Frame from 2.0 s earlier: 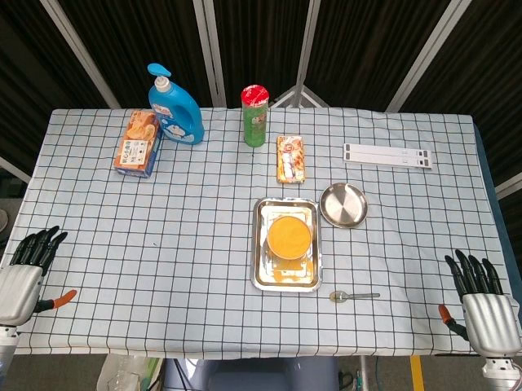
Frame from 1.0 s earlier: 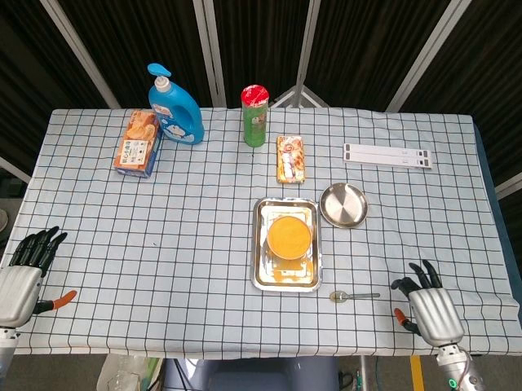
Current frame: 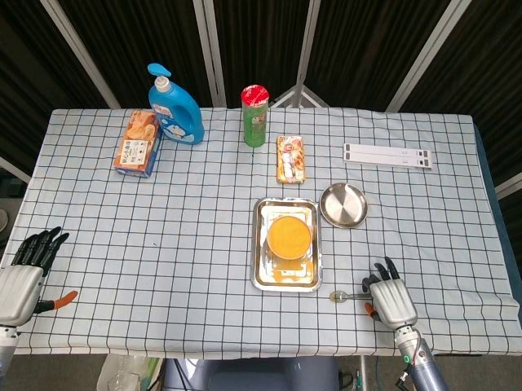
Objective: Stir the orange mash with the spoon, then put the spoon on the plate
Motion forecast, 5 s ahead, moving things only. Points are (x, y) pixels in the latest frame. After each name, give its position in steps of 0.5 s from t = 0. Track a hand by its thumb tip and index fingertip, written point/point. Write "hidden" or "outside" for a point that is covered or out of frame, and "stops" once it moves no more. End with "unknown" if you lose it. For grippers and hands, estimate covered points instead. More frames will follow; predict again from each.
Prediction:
small metal spoon: (355, 296) (355, 296) (355, 296) (355, 296) (355, 296) (355, 296) (355, 300) (355, 295) (352, 276) (336, 248) (309, 232)
right robot hand: (367, 304)/(365, 291) (366, 301)/(365, 290) (366, 300)/(365, 292) (366, 300)/(365, 293) (366, 299)/(365, 293) (366, 299)/(365, 293) (366, 301)/(365, 296) (367, 296)/(366, 291) (364, 277)/(364, 271) (348, 249)/(347, 242) (319, 233)/(316, 226)

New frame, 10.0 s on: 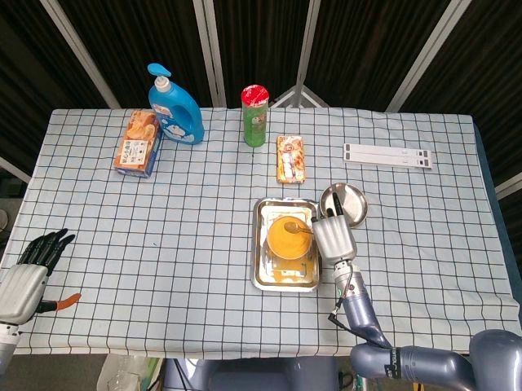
small metal spoon: (308, 231) (304, 229) (305, 231) (296, 237) (297, 242) (302, 237) (304, 238) (300, 246) (300, 243) (300, 238) (297, 243)
right robot hand: (316, 235)/(314, 227) (315, 233)/(312, 226) (311, 235)/(308, 227) (297, 242)/(292, 236) (298, 246)/(292, 240) (304, 241)/(299, 235) (305, 242)/(300, 236) (300, 250)/(294, 244) (300, 247)/(294, 240) (300, 241)/(293, 234) (296, 246)/(289, 239)

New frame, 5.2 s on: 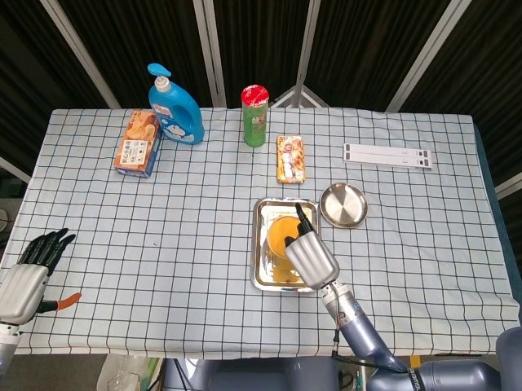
small metal spoon: (296, 245) (298, 244) (294, 237) (292, 233) (296, 229) (298, 229) (296, 237) (297, 239) (299, 233) stops
right robot hand: (294, 248)/(288, 241) (297, 247)/(290, 240) (292, 239)/(285, 231) (290, 235)/(284, 227) (295, 231)/(288, 223) (297, 230)/(290, 222) (295, 239)/(288, 231) (296, 241)/(289, 232) (299, 233)/(293, 224) (303, 227)/(297, 219) (303, 231)/(297, 223)

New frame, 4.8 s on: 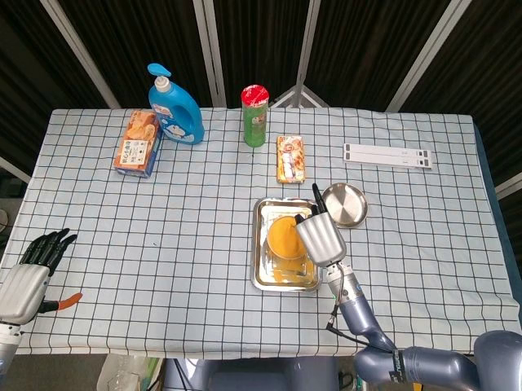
small metal spoon: (303, 227) (301, 236) (303, 238) (305, 245) (306, 245) (299, 239) (299, 234) (306, 231) (307, 235) (321, 224) (348, 204)
right robot hand: (304, 227)/(299, 219) (302, 237)/(296, 229) (302, 238)/(297, 229) (305, 245)/(299, 237) (306, 245)/(300, 237) (299, 238)/(293, 230) (298, 233)/(292, 224) (305, 231)/(299, 222) (306, 234)/(300, 226) (319, 223)/(313, 214) (351, 204)/(347, 193)

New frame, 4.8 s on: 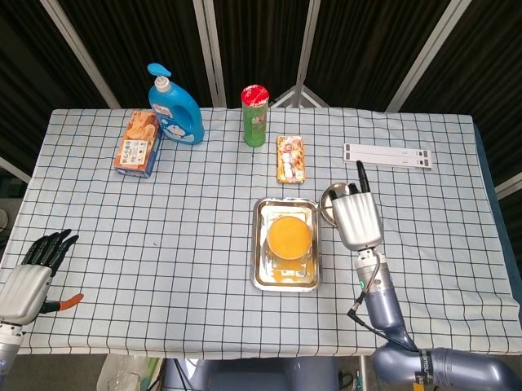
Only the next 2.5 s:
small metal spoon: (339, 205) (361, 201) (357, 205) (346, 205) (338, 204) (337, 204)
right robot hand: (338, 205)/(333, 195) (370, 201)/(369, 190) (365, 206)/(366, 196) (364, 207)/(363, 194) (371, 208)/(367, 187) (381, 217)/(376, 184)

